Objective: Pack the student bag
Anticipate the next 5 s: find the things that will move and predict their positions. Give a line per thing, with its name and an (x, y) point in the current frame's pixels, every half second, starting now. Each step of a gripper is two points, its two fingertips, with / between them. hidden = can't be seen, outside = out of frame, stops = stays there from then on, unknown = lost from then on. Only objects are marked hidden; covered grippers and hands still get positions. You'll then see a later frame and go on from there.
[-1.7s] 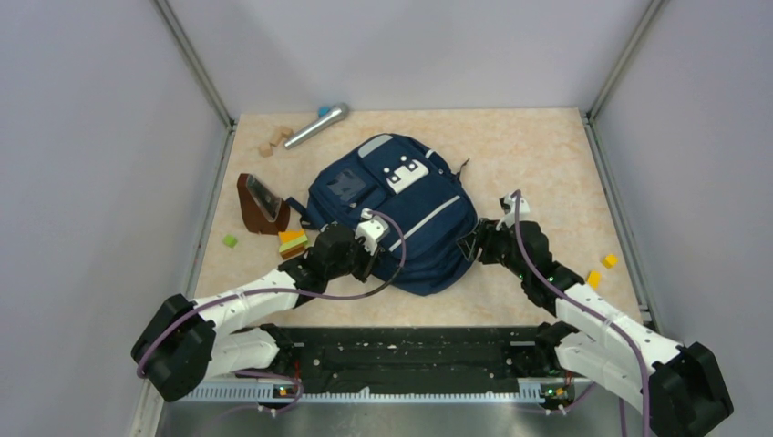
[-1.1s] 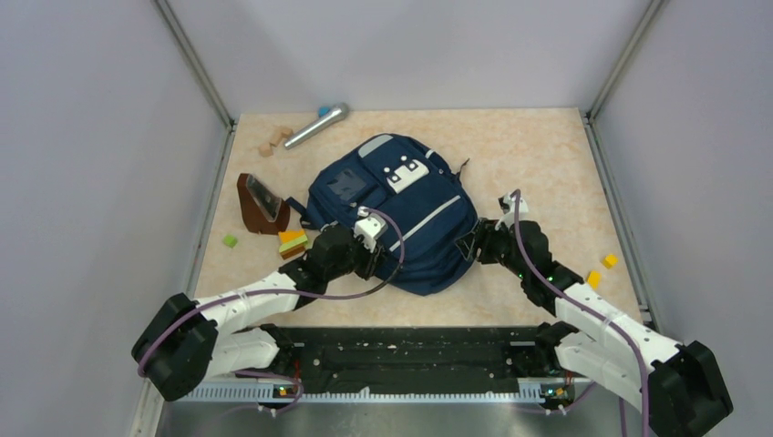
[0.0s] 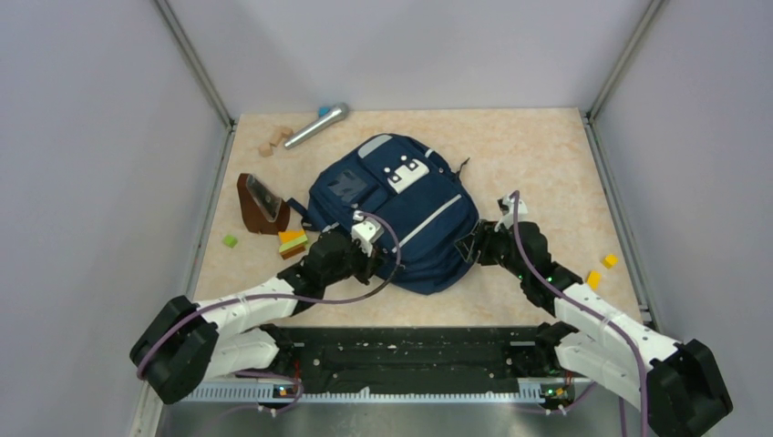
robot's left gripper: (386, 261)/(386, 261) (371, 251)/(385, 259) (374, 251)/(386, 257) (382, 258)/(391, 263) (387, 256)/(394, 261) (387, 248)/(394, 255) (387, 250)/(396, 257) (395, 252)/(398, 255) (391, 250)/(393, 251) (394, 256)/(395, 257) (405, 262)/(406, 263)
robot's right gripper: (457, 242)/(471, 241) (455, 242)/(470, 241) (455, 241)/(470, 240) (455, 242)/(470, 242) (455, 242)/(469, 242) (452, 243)/(468, 243) (445, 241)/(460, 242) stops

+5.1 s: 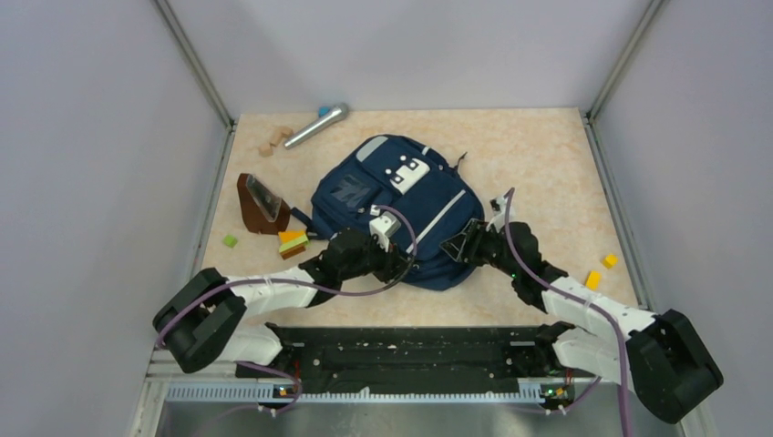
robot's left gripper: (409, 264)/(410, 264) (418, 266)/(418, 266) (427, 272)/(427, 272) (422, 259)/(433, 266) (386, 243)/(406, 248) (382, 237)/(401, 237) (385, 237)/(403, 234) (394, 235)/(395, 235) (392, 231)/(392, 231) (388, 232)/(388, 232) (380, 236)/(380, 236)
robot's right gripper: (441, 244)/(453, 245) (437, 247)/(438, 248) (434, 248)/(434, 248) (433, 248)/(444, 247) (428, 262)/(439, 260) (424, 267)/(432, 265) (426, 264)/(431, 263) (432, 261)/(432, 261) (435, 259)/(435, 259) (450, 252)/(450, 252) (459, 240)/(459, 240)

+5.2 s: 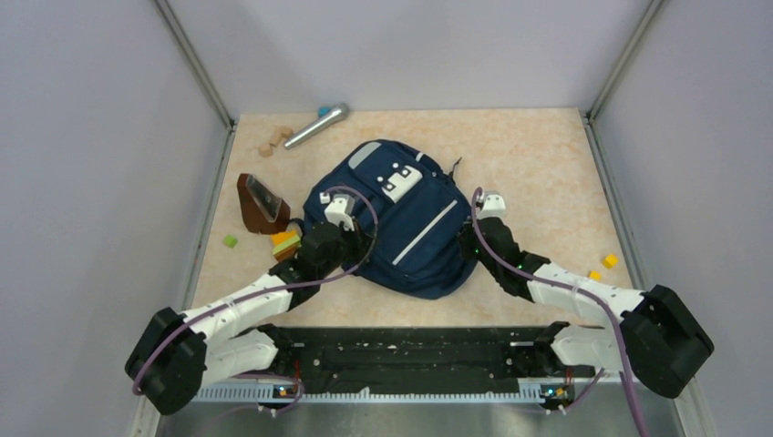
navy blue backpack: (390, 218) (386, 222) (385, 223) (385, 223) (385, 223) (385, 223) (385, 223) (381, 224) (377, 225) (373, 226) (370, 226)
robot's left gripper: (374, 239)/(374, 239) (356, 238)/(374, 242) (411, 234)/(428, 244) (437, 233)/(453, 246) (444, 234)/(450, 239) (442, 235)/(450, 242) (444, 240)/(444, 240) (436, 249)/(436, 249) (430, 254)/(430, 254) (425, 255)/(425, 255) (418, 251)/(422, 254)
robot's right gripper: (461, 236)/(461, 236) (459, 232)/(459, 232) (462, 234)/(462, 234) (463, 236)/(463, 236) (463, 236)/(463, 236) (463, 236)/(463, 236) (465, 234)/(465, 234) (462, 232)/(462, 232) (456, 227)/(456, 227) (447, 223)/(447, 223) (440, 219)/(442, 218)

